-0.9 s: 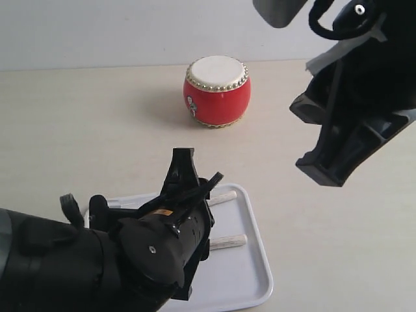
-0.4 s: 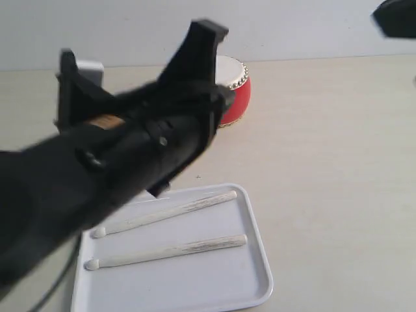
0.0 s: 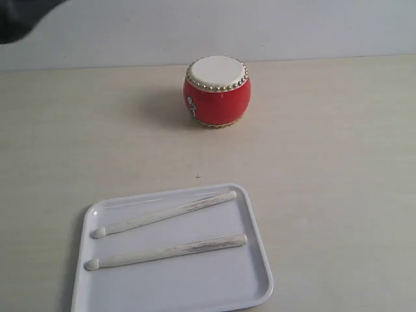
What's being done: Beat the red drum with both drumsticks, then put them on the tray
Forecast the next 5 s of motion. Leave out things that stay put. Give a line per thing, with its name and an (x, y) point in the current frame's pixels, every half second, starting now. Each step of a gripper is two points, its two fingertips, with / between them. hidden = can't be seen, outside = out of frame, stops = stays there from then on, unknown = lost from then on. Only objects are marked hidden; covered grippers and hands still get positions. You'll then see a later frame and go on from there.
robot's left gripper: outside (99, 59)/(100, 60) (138, 73)/(139, 73) (130, 70)/(130, 70) (42, 43)/(43, 43) outside outside outside outside stops
robot's right gripper: outside (248, 104)/(248, 104) (252, 133)/(252, 132) (249, 133)/(250, 133) (249, 133)/(249, 133) (249, 133)/(249, 133) (248, 133)/(249, 133) (248, 133)/(249, 133) (243, 133)/(244, 133) stops

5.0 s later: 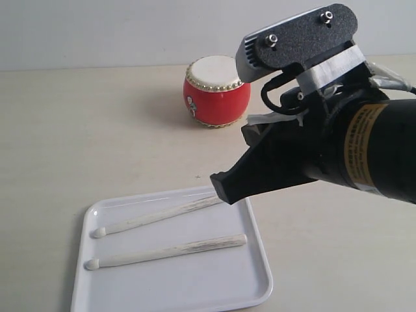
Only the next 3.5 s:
robot's right gripper: (244, 133)/(245, 132) outside outside outside outside outside stops

